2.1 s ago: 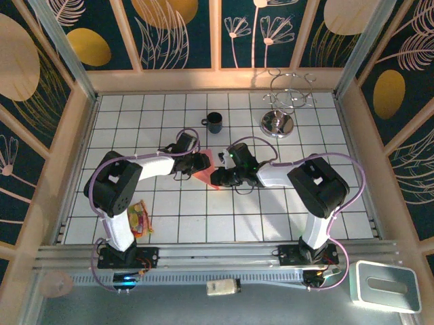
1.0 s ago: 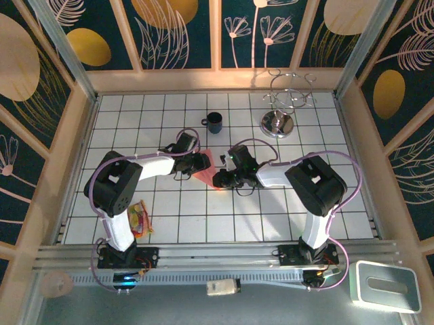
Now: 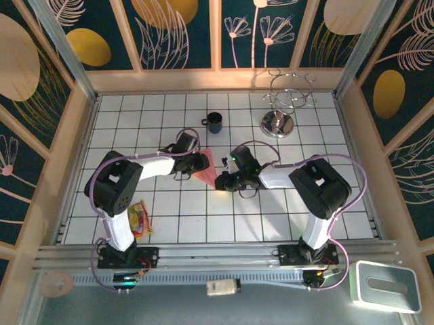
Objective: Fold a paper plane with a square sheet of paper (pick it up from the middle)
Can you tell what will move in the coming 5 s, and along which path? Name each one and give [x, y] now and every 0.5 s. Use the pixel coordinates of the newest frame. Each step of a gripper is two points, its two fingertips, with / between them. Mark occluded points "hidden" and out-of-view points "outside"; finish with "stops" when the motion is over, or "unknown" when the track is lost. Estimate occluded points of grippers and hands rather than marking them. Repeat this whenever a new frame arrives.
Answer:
robot's left gripper: [198, 169]/[205, 166] [198, 169]/[204, 166] [198, 169]/[205, 166] [198, 169]/[205, 166] [198, 169]/[205, 166] [196, 166]/[204, 164] [198, 146]/[203, 145] [208, 162]/[210, 162] [203, 163]/[204, 162] [200, 166]/[201, 165] [200, 166]/[201, 165]
robot's right gripper: [215, 187]/[217, 187] [215, 187]/[217, 187] [212, 178]/[213, 179] [211, 177]/[212, 177] [211, 179]/[213, 179] [211, 179]/[212, 179] [211, 180]/[213, 180] [211, 180]/[213, 180] [212, 180]/[213, 180] [212, 180]/[213, 180] [210, 168]/[212, 169]

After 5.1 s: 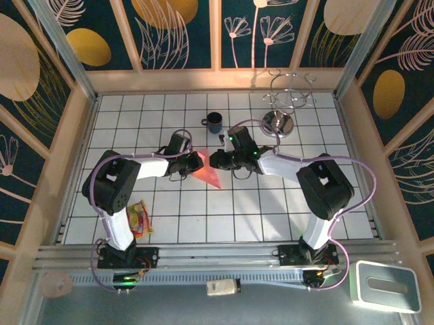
robot's left gripper: [200, 166]/[201, 165] [200, 166]/[201, 165] [200, 165]/[201, 164] [200, 164]/[202, 163] [190, 153]/[192, 152] [186, 137]/[188, 136] [199, 155]/[201, 155] [195, 157]/[196, 157] stops
robot's right gripper: [209, 163]/[211, 163] [208, 169]/[208, 169] [208, 172]/[208, 172] [208, 172]/[208, 172] [208, 172]/[209, 172] [208, 172]/[208, 172] [208, 172]/[208, 172] [205, 170]/[205, 170] [201, 165]/[201, 165] [202, 167]/[202, 167] [211, 180]/[211, 180]

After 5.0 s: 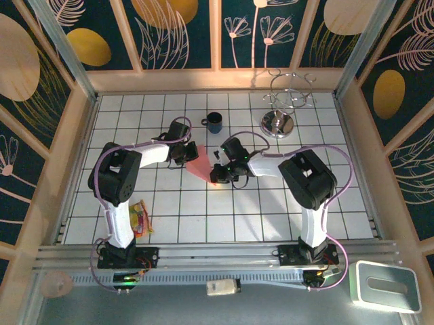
pink folded paper: [198, 162] [198, 162] [198, 162] [198, 162] [198, 155] [198, 144] [196, 140] [195, 138] [197, 134] [183, 131] [186, 142]
robot's left gripper: [193, 156]/[194, 156] [193, 156]/[194, 156] [189, 144]/[197, 140] [179, 159]/[187, 152] [180, 157]/[188, 151] [181, 148]/[188, 141] [191, 145]/[194, 141] [200, 143]/[201, 141] [201, 140]/[201, 139] [187, 135]/[187, 135] [182, 150]/[182, 150]
robot's right gripper: [211, 181]/[211, 181] [219, 188]/[219, 188] [211, 164]/[217, 165] [206, 154]/[211, 155] [205, 157]/[205, 157] [205, 139]/[205, 139] [206, 135]/[206, 135] [206, 133]/[206, 133] [210, 132]/[211, 135] [238, 127]/[247, 131] [262, 130]/[272, 136]

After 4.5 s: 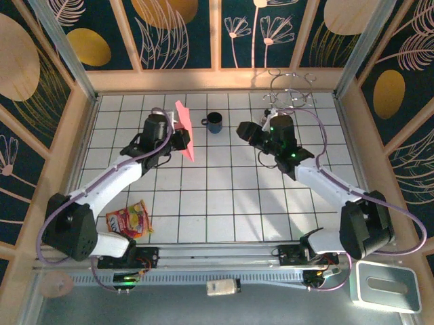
pink folded paper: [183, 131] [186, 142] [192, 150] [195, 151] [198, 155] [201, 158] [202, 158] [202, 158] [206, 159] [210, 160] [210, 159]
robot's left gripper: [187, 135]/[187, 135] [182, 150]/[182, 150] [191, 157]/[192, 158] [195, 159]/[198, 160] [196, 158]/[202, 160] [214, 166]/[226, 167] [199, 157]/[213, 155] [188, 158]/[201, 156] [196, 160]/[204, 158] [194, 159]/[201, 157] [202, 165]/[206, 163]
robot's right gripper: [238, 127]/[246, 131] [262, 130]/[271, 136] [266, 135]/[275, 141] [266, 136]/[275, 142] [265, 136]/[274, 142] [266, 137]/[276, 143] [259, 137]/[270, 145] [253, 140]/[264, 148] [247, 144]/[258, 151] [224, 153]/[233, 157] [220, 151]/[228, 156]

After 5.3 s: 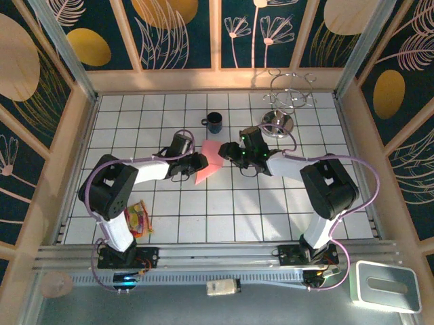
pink folded paper: [210, 160] [208, 162] [208, 161] [208, 161] [211, 161] [225, 160] [233, 160] [235, 161] [235, 162] [234, 163] [235, 166]
robot's left gripper: [202, 165]/[206, 163] [201, 169]/[205, 166] [201, 169]/[204, 166] [201, 169]/[204, 166] [200, 170]/[205, 166] [208, 159]/[218, 159] [216, 159]/[228, 166] [223, 165]/[231, 175] [227, 168]/[232, 176] [228, 171]/[231, 176] [229, 175]/[230, 177]
robot's right gripper: [220, 152]/[228, 157] [218, 159]/[226, 165] [215, 165]/[220, 169] [214, 164]/[217, 166] [217, 162]/[217, 162] [233, 162]/[233, 162] [243, 163]/[243, 163] [243, 164]/[243, 164] [242, 166]/[242, 167] [241, 167]/[241, 167] [243, 158]/[248, 169]

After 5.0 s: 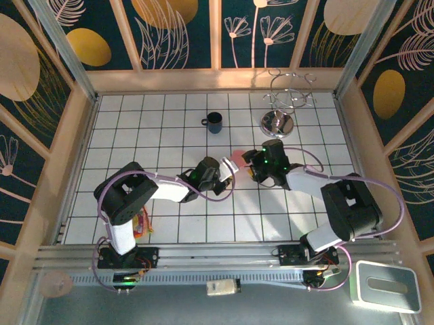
robot's left gripper: [229, 175]/[230, 177] [230, 181]/[231, 183] [228, 179]/[229, 180] [230, 178]/[231, 178] [231, 181]/[232, 181] [231, 182]/[233, 182] [225, 179]/[232, 178] [218, 179]/[228, 178] stops
robot's right gripper: [243, 158]/[248, 169] [253, 157]/[259, 167] [252, 158]/[260, 167] [242, 165]/[252, 171] [238, 168]/[249, 173] stops

